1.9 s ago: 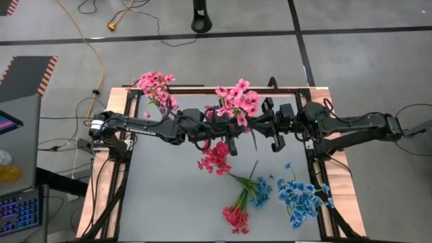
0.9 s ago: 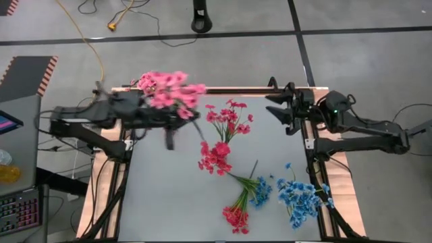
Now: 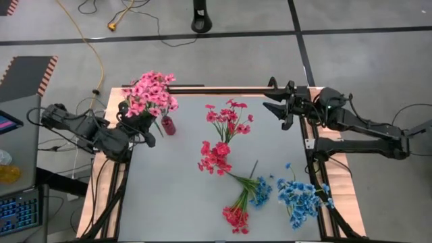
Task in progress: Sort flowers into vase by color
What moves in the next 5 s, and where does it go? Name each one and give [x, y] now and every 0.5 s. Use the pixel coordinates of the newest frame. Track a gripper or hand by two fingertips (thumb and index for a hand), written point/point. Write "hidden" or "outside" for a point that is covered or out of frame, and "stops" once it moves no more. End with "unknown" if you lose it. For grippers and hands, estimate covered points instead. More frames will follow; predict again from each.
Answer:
pink flower bouquet: [147, 103] [141, 106] [134, 108] [136, 108] [138, 107] [143, 103] [146, 99] [146, 98] [147, 98] [152, 100] [162, 107]
robot's left gripper: [159, 113]/[159, 113] [154, 111]/[154, 111] [151, 109]/[152, 109] [153, 108]/[154, 109] [153, 106]/[154, 106] [155, 105]/[156, 105] [156, 101]/[157, 101] [157, 100]/[157, 100] [160, 101]/[160, 101] [161, 101]/[161, 101] [168, 107]/[168, 107]
robot's right gripper: [263, 103]/[264, 94] [263, 104]/[264, 95] [261, 104]/[263, 95] [252, 107]/[254, 99] stops

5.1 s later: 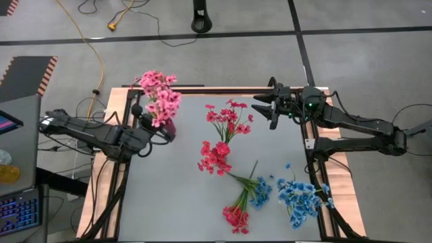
pink flower bouquet: [164, 109] [159, 105] [156, 104] [155, 104] [153, 106] [153, 106] [155, 102] [158, 103] [159, 105] stops
pink flower bouquet: [157, 92] [157, 92] [158, 92] [160, 93] [162, 94] [166, 93] [173, 95] stops
robot's left gripper: [169, 107]/[169, 108] [166, 105]/[167, 106] [164, 105]/[164, 105] [163, 107]/[163, 107] [163, 110]/[163, 110] [164, 110]/[164, 110] [165, 107]/[165, 107] [167, 111]/[167, 111] [165, 112]/[170, 115] [164, 117]/[169, 122] [158, 122]/[162, 128]

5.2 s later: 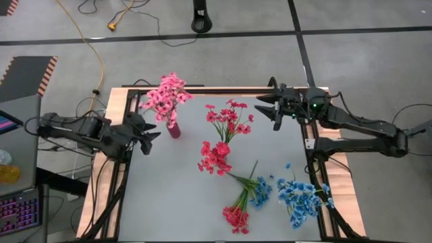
blue flower bouquet: [254, 188] [254, 188] [254, 188] [254, 189] [254, 189] [254, 189] [253, 187] [252, 186] [248, 188] [244, 191] [243, 194]
robot's left gripper: [157, 127]/[161, 133] [167, 137]/[171, 144] [184, 156]/[188, 164] [189, 161]/[191, 170] [189, 162]/[191, 170] [189, 162]/[191, 170] [189, 162]/[191, 170] [189, 162]/[191, 170] [189, 162]/[192, 171] [197, 169]/[198, 178] [212, 180]/[213, 190]
robot's right gripper: [255, 107]/[256, 98] [258, 133]/[257, 123] [254, 154]/[253, 144] [247, 164]/[248, 155] [246, 178]/[247, 171] [246, 184]/[247, 177] [246, 187]/[247, 180] [245, 184]/[246, 182] [245, 186]/[245, 186] [236, 190]/[236, 189] [234, 190]/[234, 189]

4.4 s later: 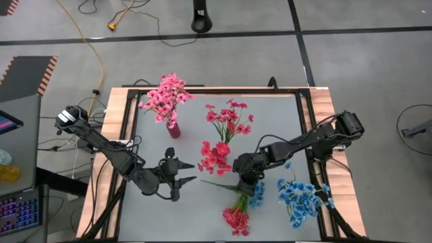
blue flower bouquet: [244, 190] [243, 193] [242, 196] [240, 198] [238, 198] [237, 198] [237, 197] [238, 198] [244, 198] [252, 191] [257, 177]
hand on the left: outside outside outside outside [411, 183]/[406, 188] [386, 121]/[381, 126] [358, 75]/[353, 78] [336, 39]/[329, 38] outside outside outside
robot's left gripper: [195, 167]/[197, 177] [208, 179]/[209, 189] [225, 182]/[226, 191] [227, 184]/[227, 193] [226, 184]/[226, 194] [226, 185]/[226, 192] [226, 190]/[226, 190] [226, 193]/[226, 193] [229, 196]/[229, 196] [238, 192]/[238, 192] [249, 180]/[249, 180]
robot's right gripper: [237, 190]/[238, 189] [234, 190]/[234, 189] [234, 191]/[235, 190] [233, 191]/[233, 191] [229, 193]/[230, 193] [226, 193]/[227, 193] [226, 193]/[227, 193] [226, 195]/[227, 193] [236, 189]/[233, 184] [257, 161]/[255, 154] [265, 159]/[263, 151]

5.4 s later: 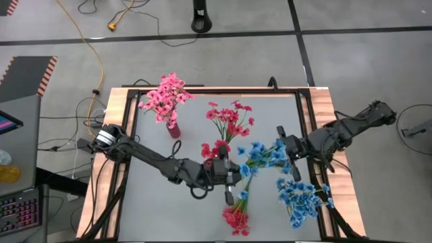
blue flower bouquet: [258, 165] [258, 167] [260, 171] [259, 170] [257, 170] [257, 169] [261, 168] [280, 157] [301, 144] [304, 139] [305, 148]
robot's left gripper: [254, 170]/[254, 170] [254, 169]/[254, 170] [254, 175]/[254, 175] [254, 175]/[254, 175] [254, 175]/[254, 175] [254, 174]/[254, 174] [254, 176]/[254, 177] [252, 178]/[252, 188] [245, 182]/[247, 191] stops
robot's right gripper: [264, 165]/[262, 156] [251, 172]/[248, 162] [260, 178]/[256, 168] [257, 180]/[253, 170] [246, 184]/[242, 174] [241, 181]/[238, 172] [241, 177]/[240, 176] [262, 166]/[261, 165] [285, 160]/[285, 158] [294, 154]/[293, 153] [287, 168]/[286, 167]

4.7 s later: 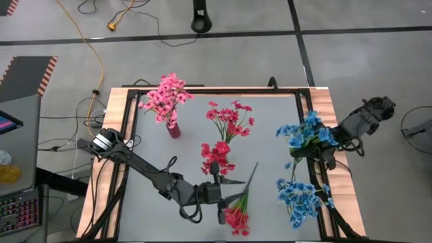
blue flower bouquet: [305, 138] [305, 155] [304, 171] [304, 174] [303, 174] [303, 172] [304, 170] [305, 176] [302, 183] [301, 183] [301, 179]
robot's right gripper: [291, 157]/[290, 156] [288, 176]/[287, 175] [293, 182]/[293, 181] [292, 182]/[292, 181] [291, 183]/[291, 182] [290, 178]/[290, 177] [292, 174]/[291, 173] [292, 180]/[291, 178] [291, 187]/[291, 185] stops

